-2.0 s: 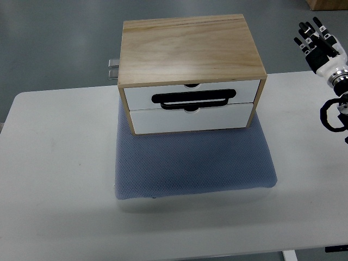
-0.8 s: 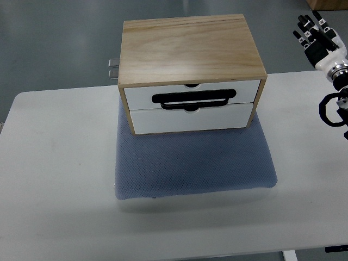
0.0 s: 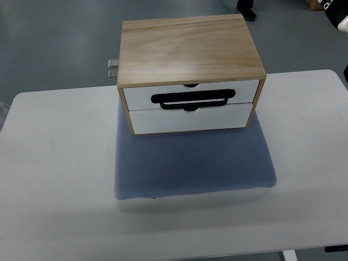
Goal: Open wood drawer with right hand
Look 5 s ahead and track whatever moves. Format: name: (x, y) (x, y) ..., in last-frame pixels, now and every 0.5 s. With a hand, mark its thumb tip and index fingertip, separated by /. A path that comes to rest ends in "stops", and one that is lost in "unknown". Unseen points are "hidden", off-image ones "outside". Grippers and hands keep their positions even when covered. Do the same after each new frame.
right robot hand: outside outside (243, 19)/(212, 7) (226, 64)/(182, 36) (217, 73)/(176, 45) (222, 61)/(187, 29) (223, 69)/(188, 37) (199, 116)/(156, 88) (203, 133)/(164, 108) (212, 131)/(174, 107) (212, 127)/(175, 102)

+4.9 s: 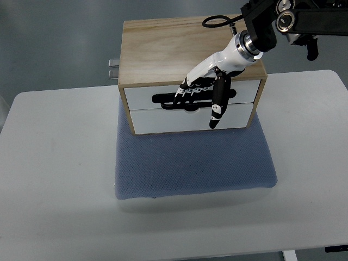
white-fronted wooden drawer with black handle: (192, 95) (192, 95) (192, 95) (192, 95) (192, 96) (193, 99) (194, 104) (195, 109) (195, 114) stops
right robot hand: (212, 128)/(175, 104) (210, 122)/(177, 97) (207, 125)/(175, 97) (205, 126)/(175, 97) (205, 130)/(176, 101) (209, 136)/(177, 108) (214, 144)/(178, 119) (220, 153)/(179, 130) (222, 163)/(177, 139) (197, 144)/(146, 116) (229, 98)/(196, 77)

